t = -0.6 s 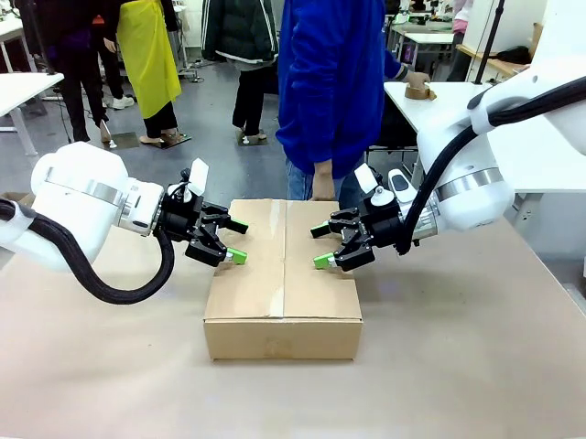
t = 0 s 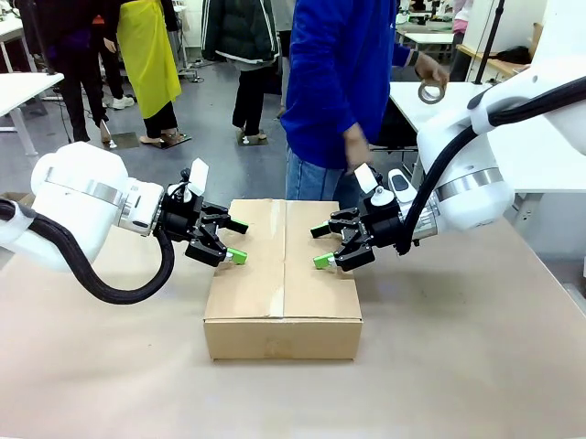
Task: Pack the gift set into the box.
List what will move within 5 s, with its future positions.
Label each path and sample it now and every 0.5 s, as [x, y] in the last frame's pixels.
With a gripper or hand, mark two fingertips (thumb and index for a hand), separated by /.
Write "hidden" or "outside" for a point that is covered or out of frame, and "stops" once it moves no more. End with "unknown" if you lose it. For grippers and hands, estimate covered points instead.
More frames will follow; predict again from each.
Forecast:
brown packing tape roll: [431, 91] [385, 109] [338, 127] [292, 145] [299, 144] [298, 160] [295, 170] stops
hand on the left: [369, 162]/[361, 175] [338, 157]/[331, 167] [308, 152]/[302, 160] [277, 146]/[272, 153] [274, 78]/[270, 95] [284, 241]/[273, 257] [287, 330]/[277, 343] [300, 335]/[282, 347] [316, 315]/[287, 344] [321, 281]/[293, 328] [317, 242]/[297, 288]
hand on the right: [427, 81]/[443, 90] [378, 95]/[391, 105] [330, 109]/[339, 120] [282, 123]/[287, 134] [300, 116]/[307, 137] [296, 140]/[310, 161] [292, 157]/[307, 177] [291, 160]/[305, 180] stops

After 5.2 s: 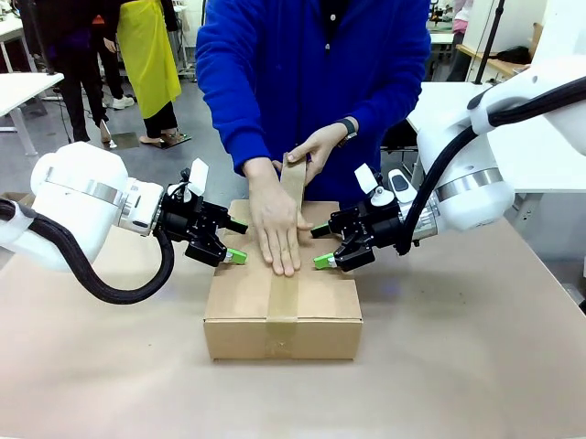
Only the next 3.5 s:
brown packing tape roll: [293, 174] [291, 172] [291, 196] hidden [316, 187] hidden hidden hidden
hand on the left: [314, 226]/[298, 269] [314, 199]/[296, 241] [313, 198]/[297, 235] [309, 179]/[298, 215] [278, 199]/[268, 216] [262, 204]/[253, 217] [250, 205]/[243, 216] [238, 206]/[232, 216]
hand on the right: [289, 159]/[305, 184] [288, 166]/[300, 181] [295, 184]/[303, 199] [298, 181]/[304, 200] [307, 179]/[321, 193] [322, 187]/[337, 197] [339, 198]/[352, 203] [356, 208]/[368, 210]
robot's left gripper: [246, 259]/[248, 230] [246, 259]/[247, 230] [246, 259]/[247, 230] [246, 259]/[247, 230] [246, 259]/[247, 230] [246, 259]/[248, 230] [233, 256]/[243, 233] [65, 207]/[101, 193]
robot's right gripper: [312, 237]/[314, 262] [312, 237]/[314, 262] [312, 237]/[314, 262] [312, 237]/[314, 262] [311, 237]/[314, 262] [311, 237]/[314, 262] [325, 227]/[332, 246] [455, 233]/[468, 233]

